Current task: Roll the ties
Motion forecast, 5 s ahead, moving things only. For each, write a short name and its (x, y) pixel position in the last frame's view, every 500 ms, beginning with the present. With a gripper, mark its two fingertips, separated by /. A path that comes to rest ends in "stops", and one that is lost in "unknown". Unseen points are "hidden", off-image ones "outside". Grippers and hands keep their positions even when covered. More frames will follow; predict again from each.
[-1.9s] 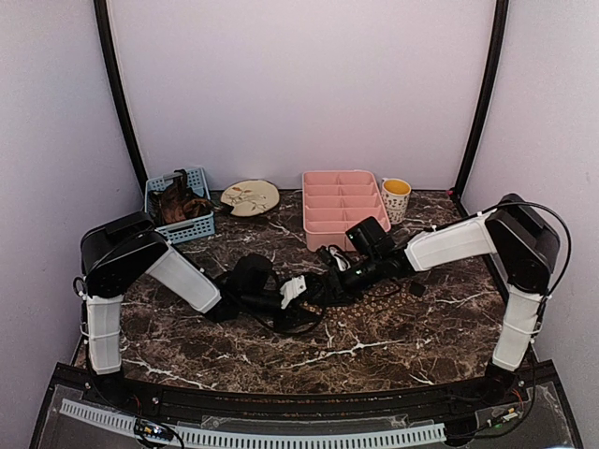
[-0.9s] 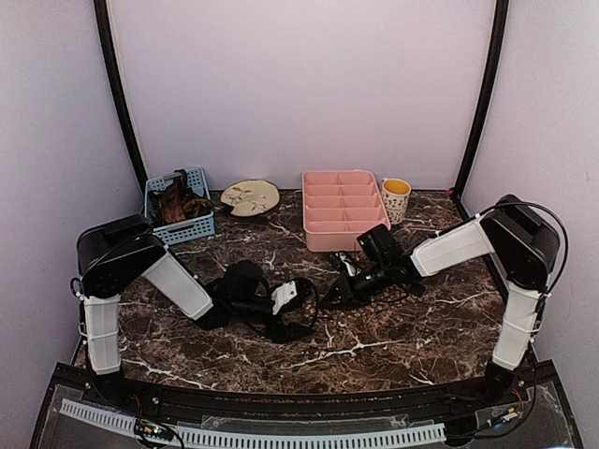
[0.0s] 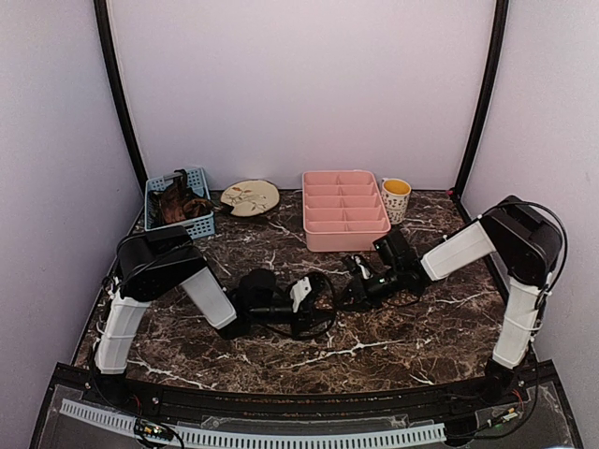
robot's left gripper: (331, 306)/(334, 316) (324, 315)/(325, 323) (315, 307)/(318, 315) (313, 311)/(316, 319) (314, 311)/(316, 320) (308, 307)/(315, 329) (310, 309)/(317, 336) (331, 304)/(337, 321) (328, 314)/(330, 323) stops
robot's right gripper: (333, 308)/(335, 309) (340, 303)/(346, 305) (340, 307)/(344, 308) (327, 304)/(335, 307) (310, 306)/(317, 309) (319, 313)/(319, 313) (336, 311)/(337, 312) (338, 310)/(338, 310) (358, 287)/(368, 290) (362, 293)/(373, 295) (358, 298)/(360, 298)

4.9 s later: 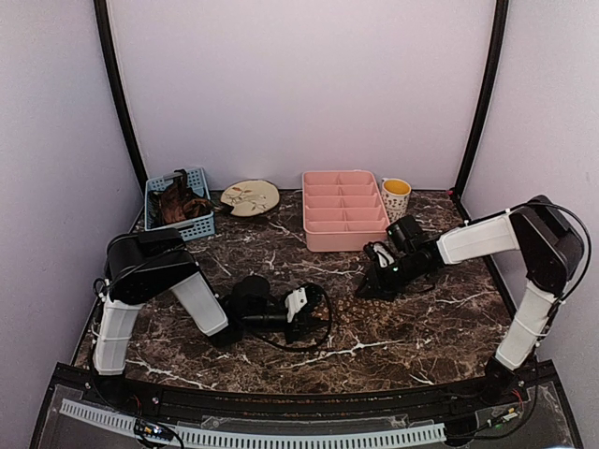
robot's left gripper: (327, 315)/(329, 323) (327, 315)/(329, 323) (327, 315)/(329, 324) (327, 315)/(329, 324) (323, 313)/(325, 321) (321, 309)/(323, 316) (316, 293)/(319, 301) (316, 309)/(317, 317) stops
robot's right gripper: (356, 295)/(363, 296) (365, 285)/(366, 285) (369, 304)/(372, 305) (358, 300)/(367, 304) (370, 295)/(371, 295) (373, 303)/(373, 303) (372, 303)/(373, 303) (369, 300)/(379, 302) (334, 284)/(345, 289) (315, 301)/(324, 304) (316, 306)/(327, 310)

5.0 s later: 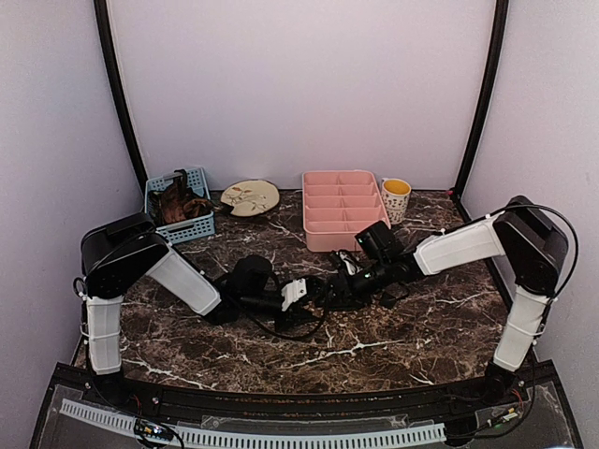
robot's left gripper: (317, 310)/(318, 318) (316, 308)/(318, 321) (310, 306)/(314, 329) (324, 304)/(332, 327) (337, 306)/(340, 314) (328, 308)/(331, 316) (328, 309)/(331, 316) (323, 306)/(331, 329) (329, 299)/(340, 321) (335, 307)/(338, 315) (332, 311)/(334, 321)
robot's right gripper: (316, 306)/(327, 309) (322, 306)/(323, 306) (334, 307)/(334, 308) (343, 309)/(344, 309) (342, 309)/(345, 309) (332, 292)/(342, 297) (328, 301)/(332, 302) (333, 302)/(333, 302) (342, 301)/(342, 301) (340, 298)/(345, 299) (335, 299)/(340, 301)

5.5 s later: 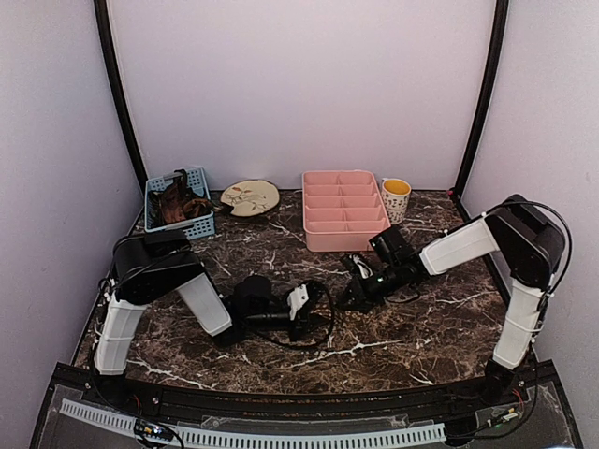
robot's left gripper: (330, 311)/(332, 319) (319, 300)/(323, 308) (320, 308)/(322, 317) (322, 309)/(324, 318) (323, 309)/(325, 318) (320, 310)/(325, 329) (326, 307)/(332, 323) (329, 309)/(333, 317) (329, 309)/(332, 316) (327, 307)/(333, 322) (329, 304)/(339, 321)
robot's right gripper: (338, 309)/(339, 309) (338, 310)/(340, 310) (341, 304)/(347, 305) (324, 301)/(335, 304) (322, 304)/(324, 305) (329, 306)/(330, 306) (335, 304)/(336, 304) (339, 299)/(348, 300) (333, 300)/(341, 303) (336, 302)/(337, 302) (339, 304)/(340, 304)

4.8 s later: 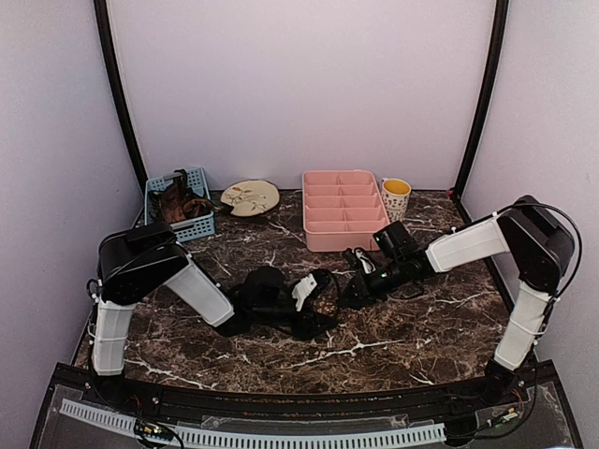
brown floral tie: (330, 305) (335, 303) (338, 302) (338, 302) (338, 303) (337, 303) (336, 303) (331, 305) (331, 300) (340, 285) (349, 271)
robot's left gripper: (328, 306)/(337, 323) (337, 306)/(343, 314) (338, 306)/(341, 312) (338, 306)/(341, 312) (338, 306)/(341, 312) (339, 307)/(342, 313) (338, 307)/(342, 315) (324, 299)/(338, 326) (314, 298)/(332, 327) (334, 301)/(343, 316) (314, 299)/(333, 327)
robot's right gripper: (339, 304)/(339, 304) (341, 304)/(342, 304) (354, 290)/(366, 295) (341, 297)/(354, 304) (334, 296)/(345, 305) (334, 301)/(342, 304) (339, 298)/(340, 298) (338, 299)/(339, 299) (338, 297)/(339, 297) (338, 295)/(339, 295) (348, 277)/(349, 277)

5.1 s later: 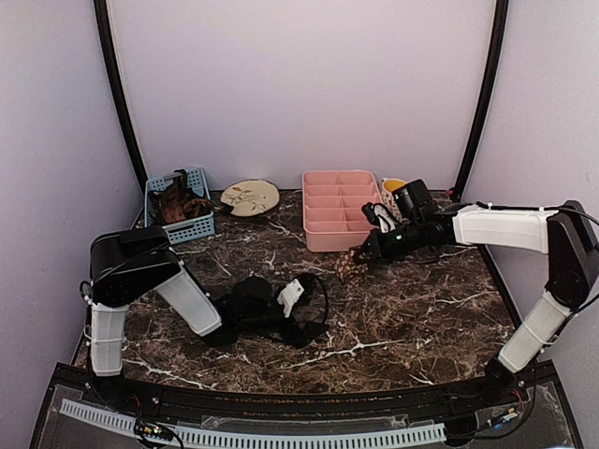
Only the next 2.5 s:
brown floral tie: (351, 268) (359, 249) (367, 231) stops
robot's left gripper: (309, 300)/(328, 327) (297, 292)/(318, 315) (296, 292)/(317, 315) (296, 292)/(317, 315) (295, 286)/(316, 309) (280, 261)/(306, 276)
robot's right gripper: (354, 259)/(355, 259) (367, 186)/(368, 186) (369, 214)/(371, 214) (368, 228)/(369, 228) (361, 228)/(371, 228) (358, 199)/(381, 201)

